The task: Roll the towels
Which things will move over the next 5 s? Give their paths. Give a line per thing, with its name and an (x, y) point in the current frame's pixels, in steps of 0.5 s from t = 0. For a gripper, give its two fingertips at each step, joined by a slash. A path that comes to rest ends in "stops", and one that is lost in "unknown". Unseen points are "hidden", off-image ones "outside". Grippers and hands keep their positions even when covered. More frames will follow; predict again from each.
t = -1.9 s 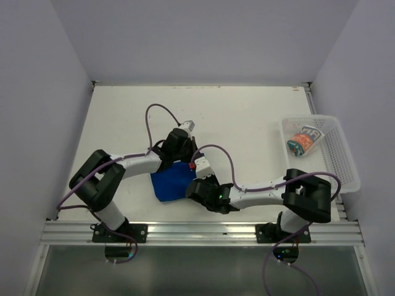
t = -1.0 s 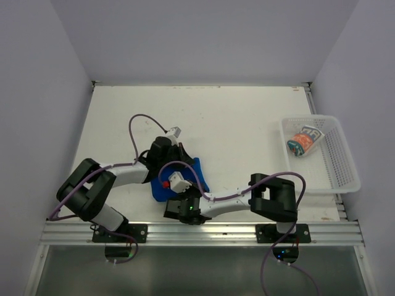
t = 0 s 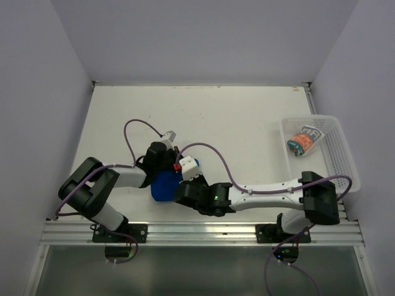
robot's left gripper: (190, 163)/(190, 163) (190, 164)/(190, 164) (190, 164)/(190, 164) (189, 164)/(189, 164) (189, 163)/(189, 163) (186, 160)/(188, 160) (183, 159)/(186, 159) (180, 157)/(182, 156) (182, 158)/(184, 157) (185, 158)/(187, 157) (188, 158)/(189, 158)
robot's right gripper: (193, 182)/(196, 180) (205, 181)/(212, 181) (195, 182)/(202, 183) (196, 187)/(201, 187) (199, 184)/(200, 184) (206, 177)/(207, 177) (205, 177)/(206, 177) (202, 179)/(203, 178) (197, 183)/(198, 182) stops

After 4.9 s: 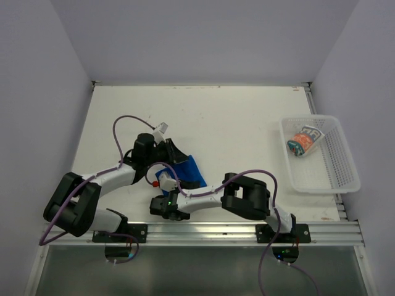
robot's left gripper: (187, 158)/(188, 158) (190, 164)/(191, 164) (192, 163)/(192, 163) (191, 163)/(191, 163) (191, 163)/(191, 163) (191, 163)/(191, 163) (191, 163)/(191, 163) (190, 154)/(190, 154) (190, 146)/(190, 146) (195, 153)/(195, 153) (195, 164)/(195, 164)
robot's right gripper: (197, 182)/(198, 182) (198, 181)/(199, 180) (200, 182)/(204, 178) (189, 179)/(199, 173) (195, 176)/(203, 173) (199, 176)/(209, 175) (200, 179)/(203, 179) (203, 181)/(203, 181) (209, 178)/(209, 177) (201, 183)/(201, 183) (201, 184)/(202, 184)

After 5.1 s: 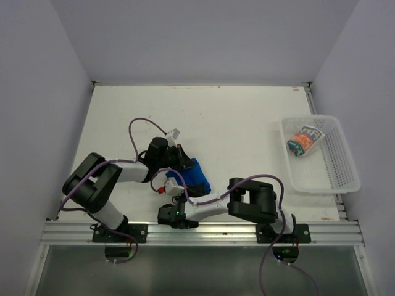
robot's left gripper: (195, 164)/(195, 164) (195, 164)/(195, 164) (195, 163)/(195, 163) (194, 163)/(194, 163) (192, 163)/(192, 163) (190, 145)/(190, 145) (192, 153)/(192, 153) (193, 166)/(193, 166) (194, 168)/(194, 168) (192, 168)/(192, 168) (189, 170)/(189, 170)
robot's right gripper: (201, 184)/(201, 184) (193, 182)/(201, 177) (207, 171)/(218, 169) (198, 182)/(209, 180) (199, 183)/(200, 182) (204, 180)/(205, 180) (201, 180)/(202, 180) (200, 181)/(201, 181) (199, 184)/(204, 180) (201, 179)/(212, 177) (195, 186)/(204, 185)

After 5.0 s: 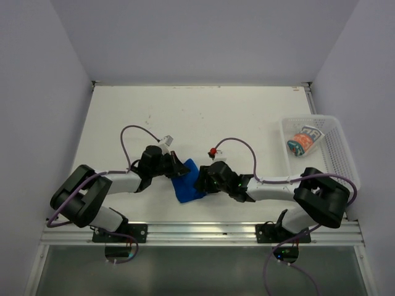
blue towel: (189, 181) (190, 180) (192, 178) (193, 177) (195, 178) (196, 179) (194, 180) (195, 179) stops
robot's left gripper: (189, 170)/(189, 170) (189, 166)/(189, 166) (189, 159)/(189, 159) (197, 162)/(197, 162) (198, 167)/(198, 167) (196, 168)/(196, 168) (195, 169)/(195, 169) (193, 170)/(193, 170) (188, 164)/(188, 164) (191, 161)/(191, 161) (194, 167)/(194, 167)
robot's right gripper: (194, 186)/(203, 185) (202, 182)/(205, 182) (204, 183)/(207, 182) (202, 184)/(205, 182) (199, 185)/(205, 182) (200, 177)/(211, 174) (197, 183)/(208, 181) (195, 185)/(196, 185) (200, 181)/(201, 181) (202, 181)/(204, 180) (203, 180)/(204, 180)

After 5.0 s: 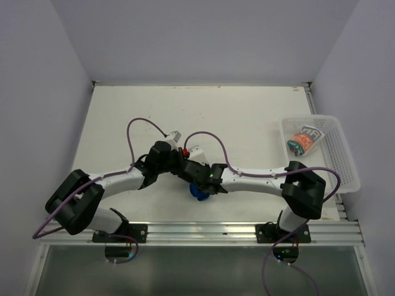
blue towel: (198, 179) (199, 179) (200, 179) (199, 179) (198, 179) (201, 175) (230, 157) (270, 155) (309, 152) (310, 152) (307, 159)
robot's left gripper: (194, 167)/(194, 167) (194, 170)/(194, 170) (193, 170)/(193, 170) (193, 170)/(193, 170) (193, 170)/(193, 170) (184, 156)/(184, 156) (167, 118)/(175, 118) (159, 139)/(169, 139) stops
robot's right gripper: (203, 180)/(204, 180) (200, 180)/(208, 176) (197, 177)/(216, 173) (192, 182)/(210, 178) (192, 183)/(205, 179) (196, 182)/(201, 181) (229, 155)/(234, 155) (287, 147)/(292, 150) (313, 150)/(318, 154) (312, 152)/(315, 157) (303, 160)/(307, 164)

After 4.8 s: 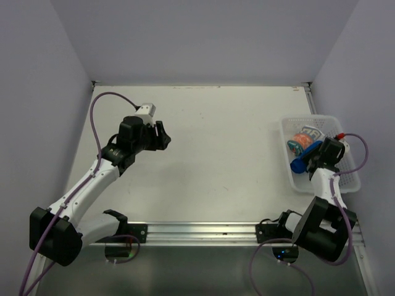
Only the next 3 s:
blue towel: (307, 157) (309, 164) (311, 168) stops
robot's left gripper: (158, 138)/(170, 139) (159, 138)/(170, 139) (159, 140)/(171, 141) (159, 140)/(171, 141) (156, 139)/(171, 140) (131, 133)/(153, 130) (124, 134)/(146, 131)
robot's right gripper: (306, 157)/(309, 161) (304, 165)/(308, 169) (300, 166)/(309, 177) (303, 163)/(317, 179) (308, 148)/(323, 166) (251, 132)/(271, 136) (245, 136)/(267, 138)

